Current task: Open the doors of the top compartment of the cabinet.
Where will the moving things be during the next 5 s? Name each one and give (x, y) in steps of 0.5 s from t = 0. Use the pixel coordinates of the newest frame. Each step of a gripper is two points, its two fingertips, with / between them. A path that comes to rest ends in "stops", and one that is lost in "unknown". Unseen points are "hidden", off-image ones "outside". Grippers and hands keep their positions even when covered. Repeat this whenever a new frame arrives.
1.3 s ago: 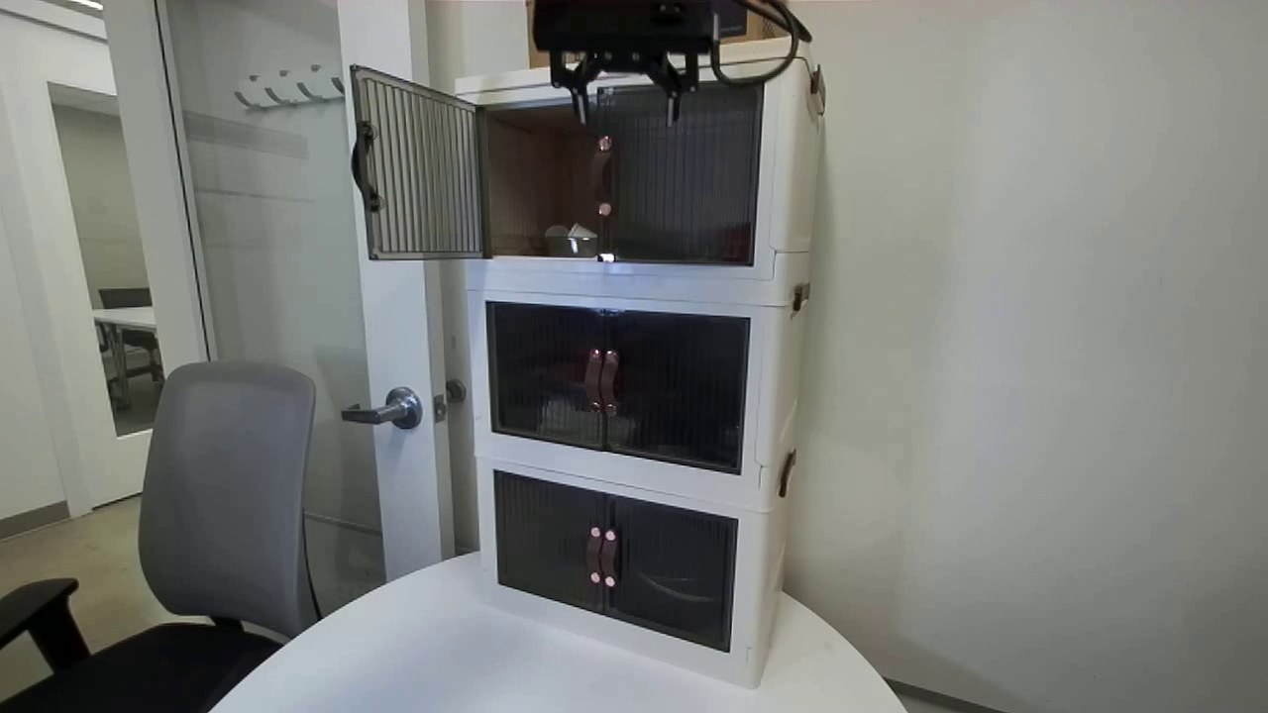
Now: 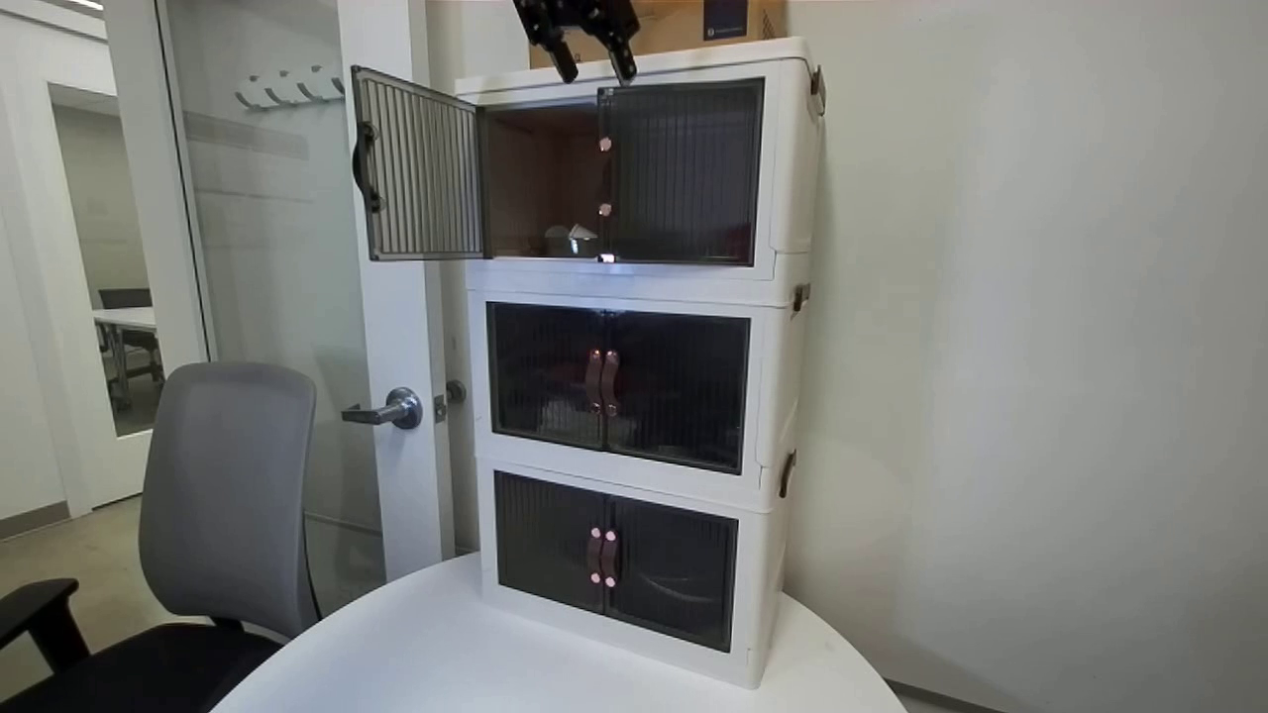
gripper: (629, 87)/(576, 86) (633, 91)/(587, 93) (629, 96)/(588, 100) (624, 100)/(586, 106) (644, 99)/(612, 106) (675, 50)/(644, 68) outside/(665, 5) (653, 25)/(605, 38) (598, 108)/(547, 107) (606, 122)/(559, 120) (624, 113)/(581, 113)

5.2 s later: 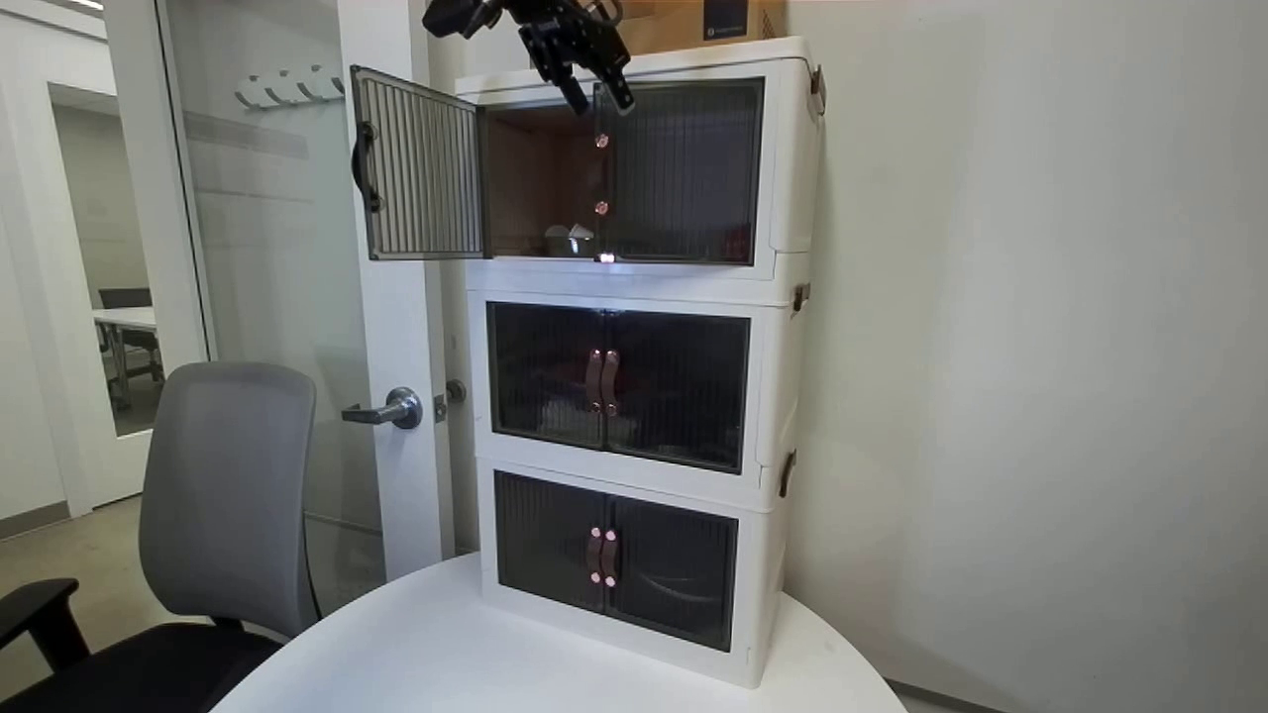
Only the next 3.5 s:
dark translucent ribbed cabinet door: (678, 172) (677, 171) (676, 169) (686, 166) (718, 158) (735, 154) stops
gripper: (629, 114)/(587, 116) (631, 130)/(593, 134) (657, 103)/(623, 110) (718, 61)/(682, 77) (795, 14)/(751, 41) outside/(782, 23) outside outside

